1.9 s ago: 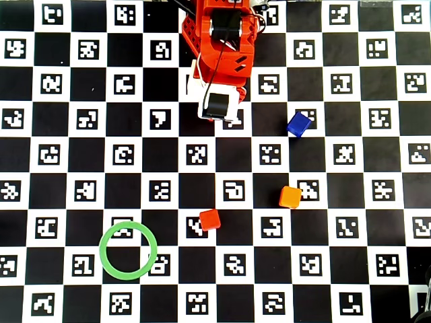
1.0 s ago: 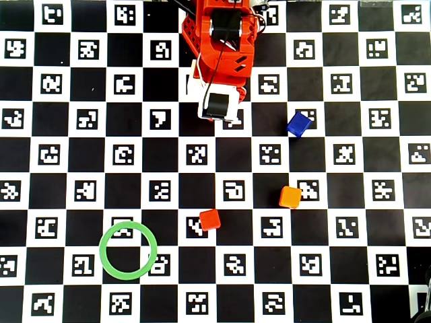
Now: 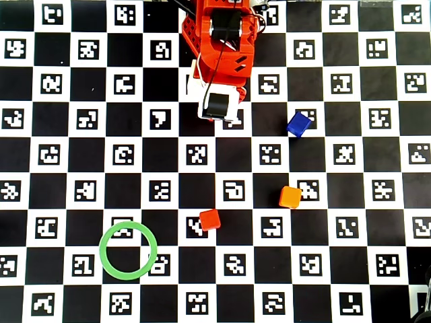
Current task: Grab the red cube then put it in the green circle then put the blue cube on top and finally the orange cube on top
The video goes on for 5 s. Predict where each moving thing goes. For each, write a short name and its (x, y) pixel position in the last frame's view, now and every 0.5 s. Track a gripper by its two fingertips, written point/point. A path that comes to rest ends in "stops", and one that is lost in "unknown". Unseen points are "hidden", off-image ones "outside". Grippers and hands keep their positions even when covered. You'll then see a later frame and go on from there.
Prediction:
red robot gripper: (215, 119)/(211, 119) (215, 119)/(211, 119) (215, 119)/(211, 119) (216, 119)/(212, 119) (223, 117)/(218, 114) (236, 142)/(227, 128) (228, 197)/(222, 170) (209, 234)/(208, 201) (207, 242)/(207, 209) (213, 242)/(211, 208) (218, 245)/(213, 209)

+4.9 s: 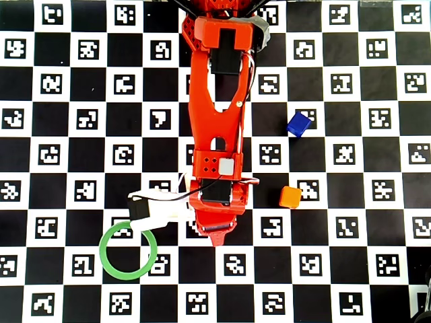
red robot gripper: (218, 244)/(213, 209) (218, 246)/(213, 210) (216, 236)/(213, 211) (202, 232)/(201, 211) (180, 232)/(180, 212) (156, 241)/(158, 220) (142, 256)/(144, 235) (133, 260)/(135, 239) (130, 265)/(132, 239) (128, 272)/(131, 238) (127, 273)/(131, 236)

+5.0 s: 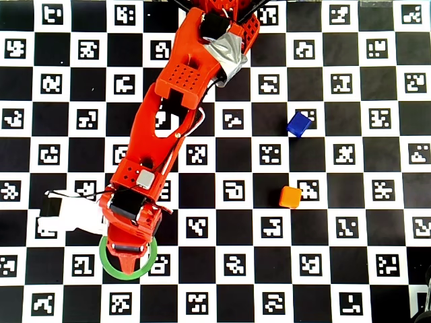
red robot gripper: (127, 273)/(131, 236) (127, 259)/(133, 219) (161, 221)/(164, 182) (212, 190)/(209, 152) (275, 156)/(260, 122) (301, 147)/(280, 117) (322, 140)/(296, 114) (321, 142)/(294, 115) (319, 143)/(294, 117) (315, 140)/(294, 118) (304, 131)/(290, 117)

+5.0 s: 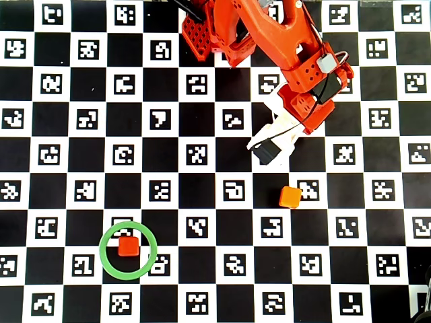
red robot gripper: (304, 131)/(290, 117) (286, 154)/(276, 137) (257, 189)/(250, 170) (208, 231)/(205, 210) (166, 249)/(166, 228) (137, 257)/(138, 236) (128, 258)/(130, 237) (127, 258)/(130, 236) (127, 265)/(130, 235) (127, 273)/(130, 233) (142, 270)/(146, 229)

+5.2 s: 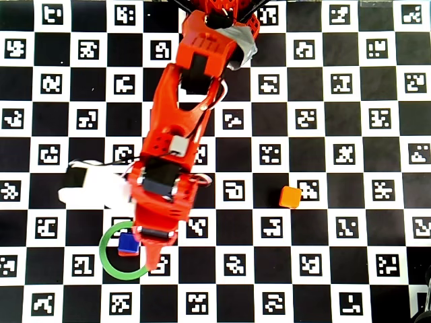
red robot gripper: (152, 269)/(157, 227) (211, 234)/(218, 199) (268, 205)/(274, 175) (302, 201)/(306, 173) (306, 215)/(309, 185) (300, 220)/(303, 191) (296, 218)/(299, 189) (294, 216)/(297, 188) (290, 209)/(293, 187) (274, 209)/(275, 189) (235, 219)/(233, 198)

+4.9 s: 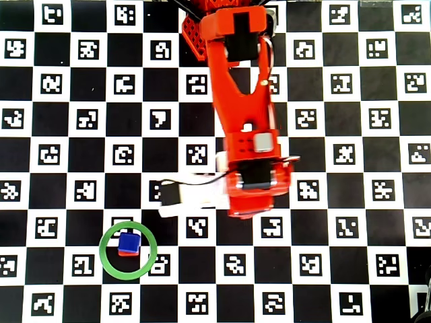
red robot gripper: (249, 216)/(247, 196) (178, 230)/(178, 209) (142, 242)/(143, 221) (134, 249)/(136, 227) (127, 256)/(131, 231) (125, 262)/(129, 231) (122, 268)/(127, 230) (141, 243)/(144, 211) (166, 211)/(167, 187) (189, 181)/(186, 166) (199, 159)/(195, 153)

